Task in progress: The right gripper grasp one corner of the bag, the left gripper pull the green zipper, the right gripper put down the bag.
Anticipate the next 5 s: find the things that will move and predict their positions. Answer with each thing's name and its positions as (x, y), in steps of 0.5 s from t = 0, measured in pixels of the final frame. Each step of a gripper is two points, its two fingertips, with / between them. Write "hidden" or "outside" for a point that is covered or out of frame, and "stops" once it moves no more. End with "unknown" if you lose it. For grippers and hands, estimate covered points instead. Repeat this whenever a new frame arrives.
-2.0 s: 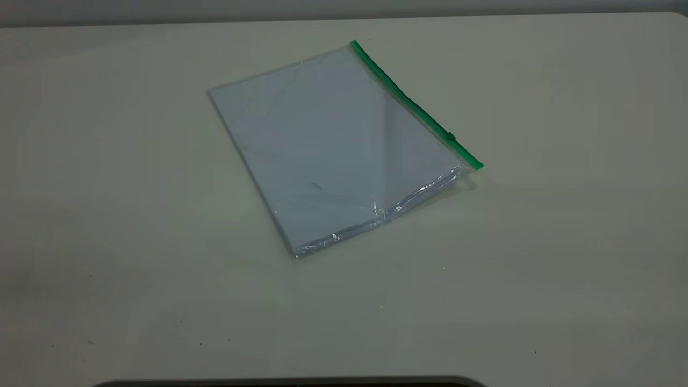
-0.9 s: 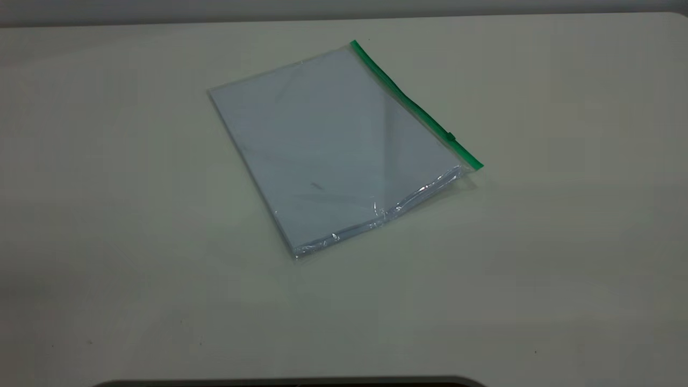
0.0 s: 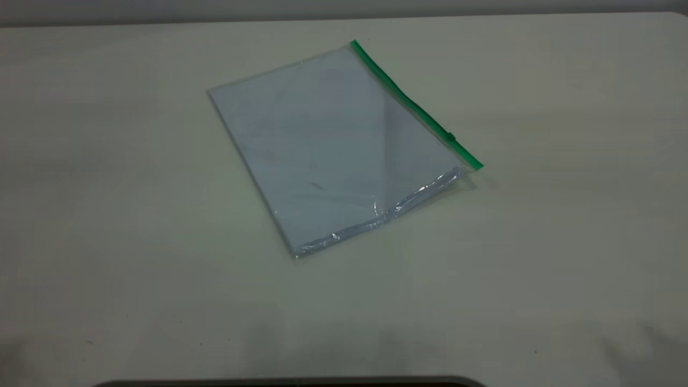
clear bag with green zipper: (335, 145) (335, 145) (335, 145) (335, 145) (335, 145) (334, 149) (338, 169) (327, 179) (283, 157) stops
robot's left gripper: outside outside outside outside outside outside outside outside outside (336, 26)/(346, 40) (353, 36)/(363, 51)
robot's right gripper: outside (611, 64)/(650, 77) (525, 119)/(555, 132) (484, 161)/(508, 174) (437, 172)/(463, 182) (434, 160)/(441, 164) (448, 175)/(449, 175) (438, 96)/(439, 95) (372, 82)/(374, 81) stops

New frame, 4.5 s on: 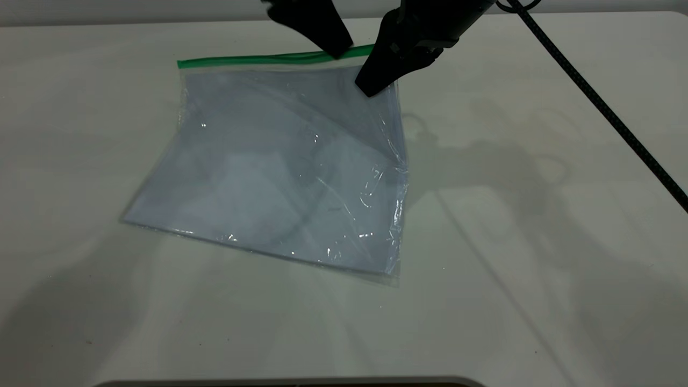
clear bag with green zipper: (283, 160) (283, 161) (285, 164) (287, 166) (297, 163) (323, 154) (357, 135) (367, 126) (362, 122) (354, 117) (360, 117)
robot's left gripper: (338, 28)/(348, 43) (353, 37)/(363, 52) (357, 48)/(366, 59) (358, 46)/(365, 58) (359, 50)/(362, 54) (361, 41)/(363, 45) (341, 35)/(343, 38) (296, 47)/(298, 50) (261, 49)/(263, 52) (223, 51)/(225, 54) (204, 51)/(207, 54)
robot's right gripper: (372, 84)/(373, 83) (372, 85)/(373, 84) (375, 88)/(376, 87) (376, 87)/(377, 86) (381, 85)/(382, 84) (409, 63)/(410, 63) (433, 22)/(434, 21) (437, 8)/(438, 8) stops

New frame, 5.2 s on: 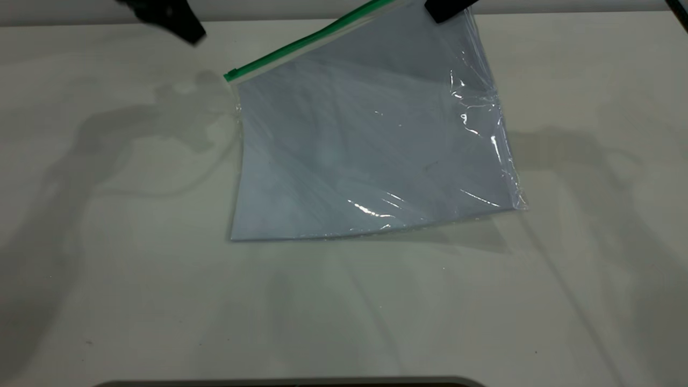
clear bag with green zipper: (367, 118) (365, 130) (367, 161) stops
robot's left gripper: (195, 22)/(202, 30) outside outside outside outside outside outside outside outside outside outside
robot's right gripper: (441, 11)/(442, 10) (410, 23)/(416, 20) outside outside outside outside outside outside outside outside outside

